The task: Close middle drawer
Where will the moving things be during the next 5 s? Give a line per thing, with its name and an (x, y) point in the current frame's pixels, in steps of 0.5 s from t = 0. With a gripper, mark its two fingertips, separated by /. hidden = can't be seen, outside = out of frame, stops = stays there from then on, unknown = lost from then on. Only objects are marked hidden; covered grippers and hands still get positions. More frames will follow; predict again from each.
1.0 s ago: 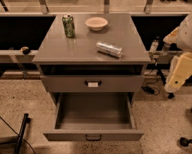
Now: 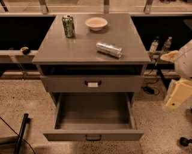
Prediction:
white robot gripper with yellow fingers: (161, 57)/(167, 109) (153, 70)/(159, 118) (140, 92)/(143, 136) (136, 94)/(141, 137) (126, 114)/(132, 153) (126, 115)/(132, 153) (125, 115)/(133, 153) (123, 125)/(128, 153) (118, 136)/(118, 150) (116, 135)/(116, 145) (115, 134)/(115, 139)

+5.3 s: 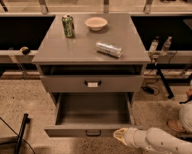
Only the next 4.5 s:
grey drawer with black handle: (94, 114) (94, 114) (94, 113) (94, 111) (94, 108) (94, 105) (94, 101) (94, 100) stops
white robot gripper with yellow fingers: (114, 133)/(114, 135) (114, 132)/(113, 134) (113, 131)/(112, 133) (111, 126)/(110, 128) (109, 120)/(108, 122) (107, 114)/(106, 116) (106, 108)/(105, 110) (105, 105)/(104, 107) stops

